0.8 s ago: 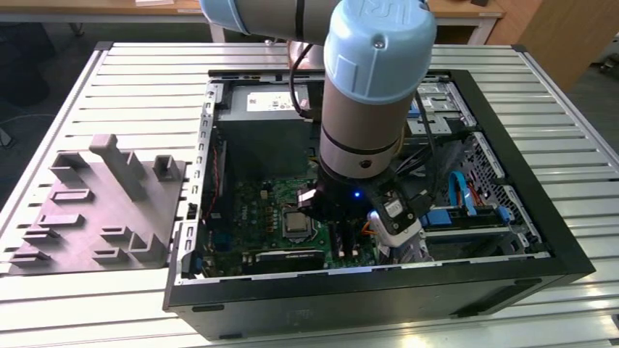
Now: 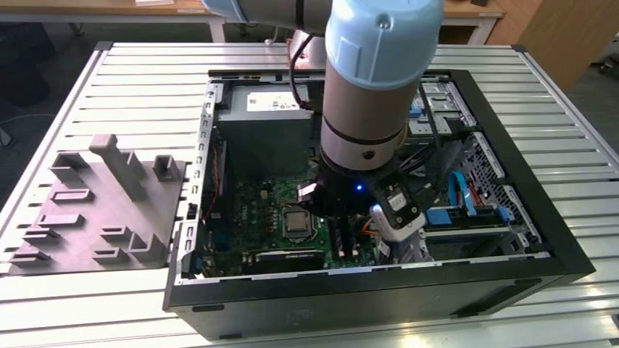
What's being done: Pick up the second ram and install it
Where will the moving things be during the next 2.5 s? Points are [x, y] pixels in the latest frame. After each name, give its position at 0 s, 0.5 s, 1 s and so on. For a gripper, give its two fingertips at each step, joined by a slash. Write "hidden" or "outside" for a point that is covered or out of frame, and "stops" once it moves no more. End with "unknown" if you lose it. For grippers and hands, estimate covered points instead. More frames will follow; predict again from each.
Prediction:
gripper: [344, 228]/[343, 228] [345, 222]/[345, 222] [345, 221]/[345, 221] [345, 218]/[345, 218] [343, 209]/[343, 209] [342, 203]/[342, 203]

